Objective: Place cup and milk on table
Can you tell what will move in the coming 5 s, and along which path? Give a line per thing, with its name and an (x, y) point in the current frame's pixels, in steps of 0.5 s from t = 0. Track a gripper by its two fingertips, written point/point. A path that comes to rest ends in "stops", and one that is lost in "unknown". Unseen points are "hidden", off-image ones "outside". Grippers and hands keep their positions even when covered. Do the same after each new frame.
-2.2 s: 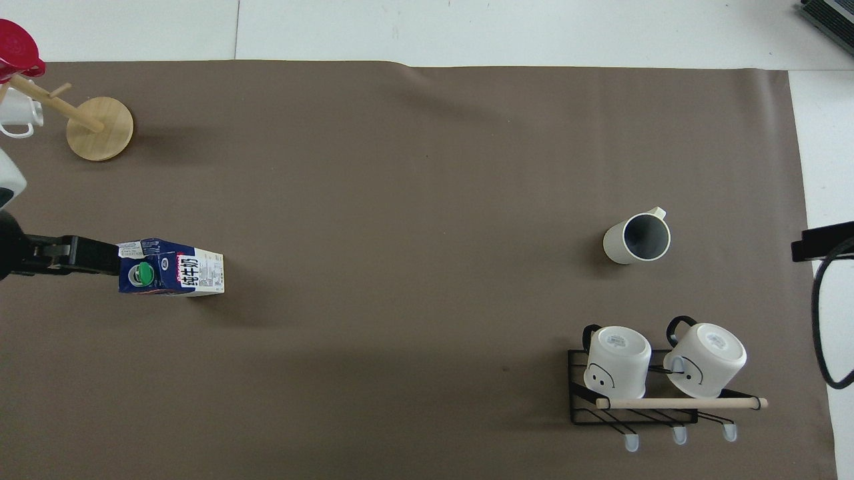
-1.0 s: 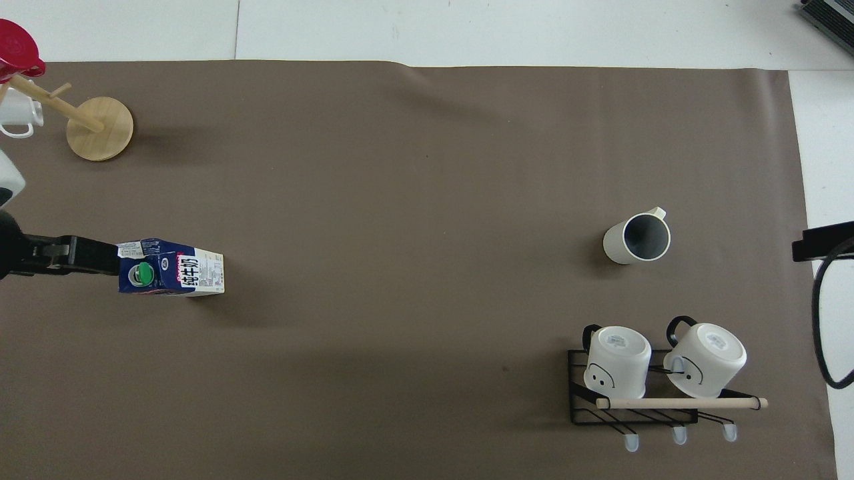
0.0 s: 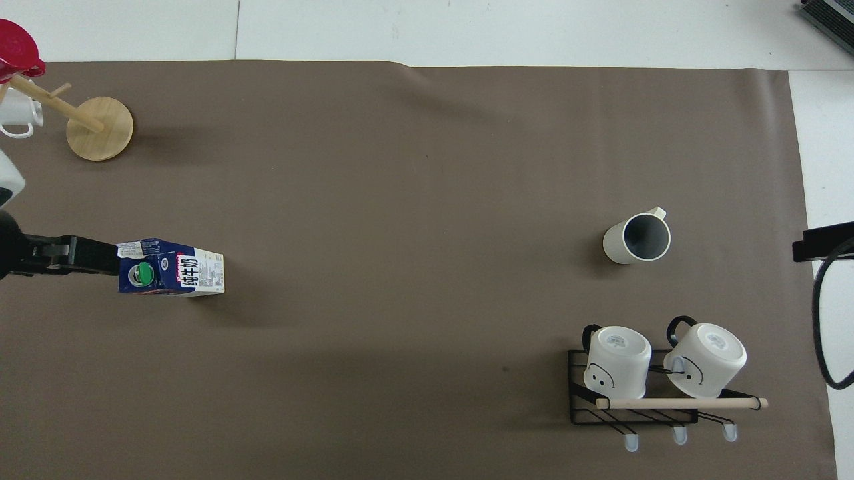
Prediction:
white cup with grey inside: (636, 239) (636, 239) (636, 239) (636, 239) (636, 239) (636, 239) (636, 239) (636, 239) (636, 239) (638, 235) (615, 236)
robot's right gripper: outside/(801, 250) outside/(801, 250) outside/(794, 250) (770, 229)/(700, 228) (697, 216)/(639, 218) (667, 226)/(615, 227) (648, 232)/(598, 234) (640, 237)/(594, 239) (618, 239)/(612, 239) (616, 236)/(613, 236) (611, 223)/(609, 223)

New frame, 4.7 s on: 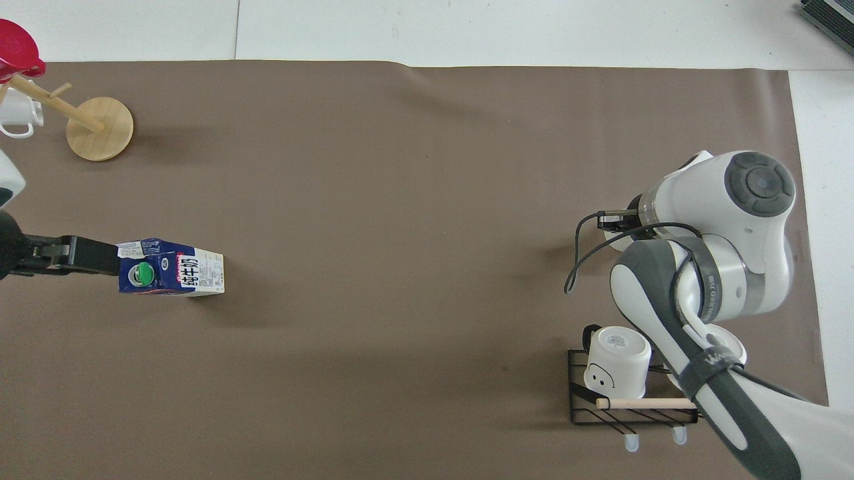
white cup with grey inside: (639, 233) (598, 239) (576, 241) hidden hidden hidden hidden hidden (462, 287) stops
robot's left gripper: (111, 264)/(30, 266) (111, 264)/(29, 266) (110, 264)/(29, 266) (104, 263)/(22, 266) (106, 263)/(25, 265) (108, 262)/(26, 264) (105, 262)/(26, 265) (125, 248)/(53, 250) (141, 244)/(74, 244) (152, 248)/(88, 248) (157, 250)/(94, 250)
robot's right gripper: (617, 227)/(615, 227) (589, 225)/(587, 225) (524, 245)/(522, 245) (475, 264)/(473, 264) (442, 280)/(440, 280) (439, 283)/(437, 283) (442, 284)/(440, 284) (451, 284)/(439, 280) (481, 266)/(431, 252) (531, 258)/(474, 247) (651, 247)/(586, 239)

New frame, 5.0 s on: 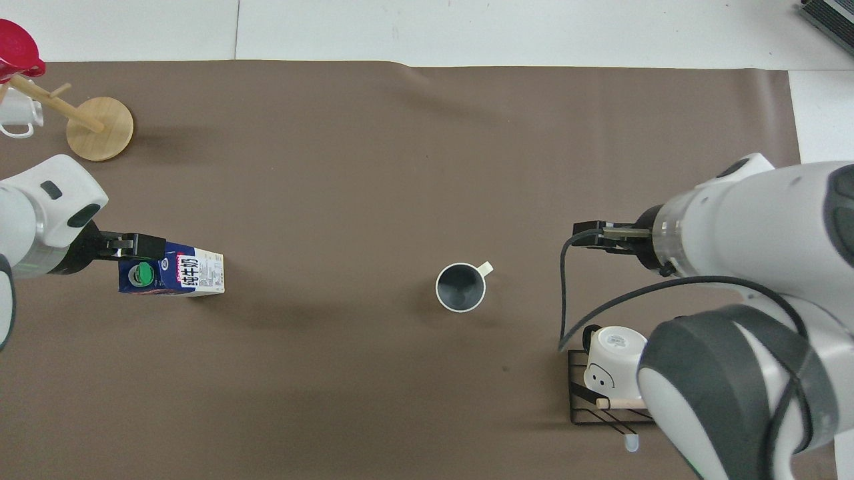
blue and white milk carton: (169, 268) (169, 268) (169, 268) (169, 268) (169, 268) (169, 268) (169, 266) (166, 261) (209, 265) (283, 271) (340, 277)
robot's left gripper: (157, 250)/(93, 250) (162, 249)/(101, 249) (166, 251)/(105, 251) (172, 255)/(113, 254) (171, 255)/(116, 255) (169, 255)/(121, 255) (167, 256)/(124, 255) (164, 250)/(123, 250) (207, 251)/(166, 254) (290, 260)/(249, 263) (342, 263)/(305, 268)
robot's right gripper: (646, 246)/(582, 239) (757, 259)/(687, 254) (830, 267)/(752, 257) (849, 238)/(770, 235) outside/(781, 232) stops

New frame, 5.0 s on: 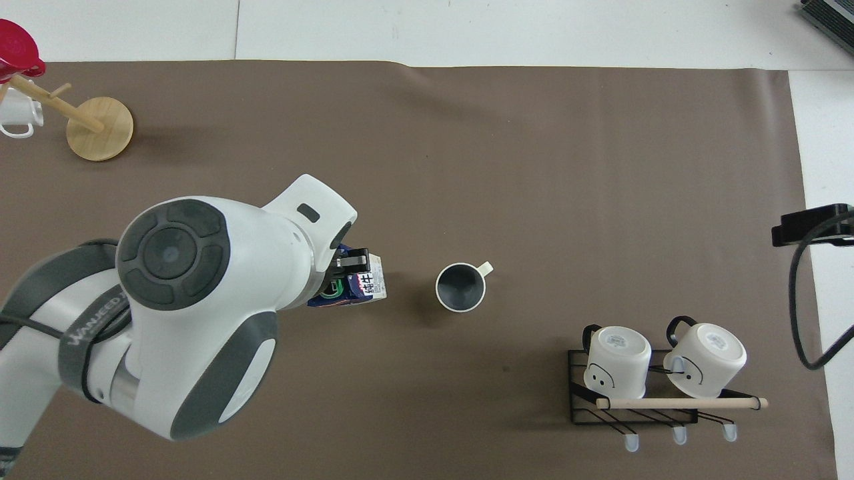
blue and white milk carton: (346, 277) (367, 277) (377, 277) stops
robot's left gripper: (350, 264)/(313, 268) (379, 267)/(344, 271) (390, 265)/(356, 270) (392, 266)/(353, 272) (394, 266)/(349, 272) (400, 263)/(342, 271) (376, 264)/(309, 275) (243, 250)/(166, 254) (146, 239)/(66, 239) (89, 235)/(7, 233) (79, 236)/outside

